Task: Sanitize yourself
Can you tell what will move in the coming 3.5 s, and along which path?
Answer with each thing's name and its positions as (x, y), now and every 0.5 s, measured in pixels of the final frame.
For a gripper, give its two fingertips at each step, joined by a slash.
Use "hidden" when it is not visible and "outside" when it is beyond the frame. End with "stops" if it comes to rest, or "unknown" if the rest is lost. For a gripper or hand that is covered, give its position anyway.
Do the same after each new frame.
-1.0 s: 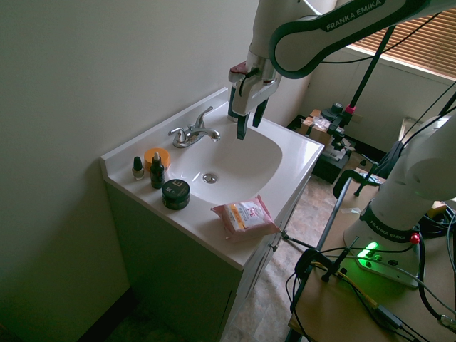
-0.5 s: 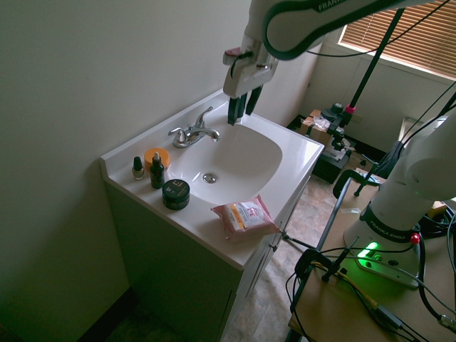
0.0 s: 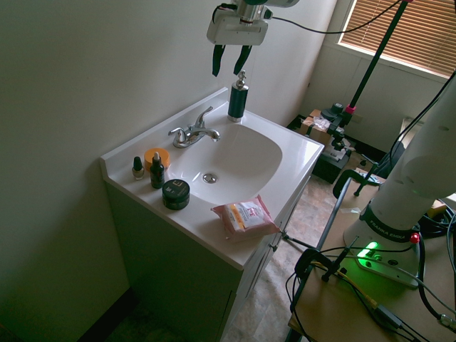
robot gripper: (215, 76)/(236, 74) (230, 68)/(244, 67) (237, 67)/(243, 67) (239, 68)/(241, 68) (240, 70)/(242, 70) (242, 69)/(244, 69) (245, 65)/(247, 65) (249, 75)/(252, 76)

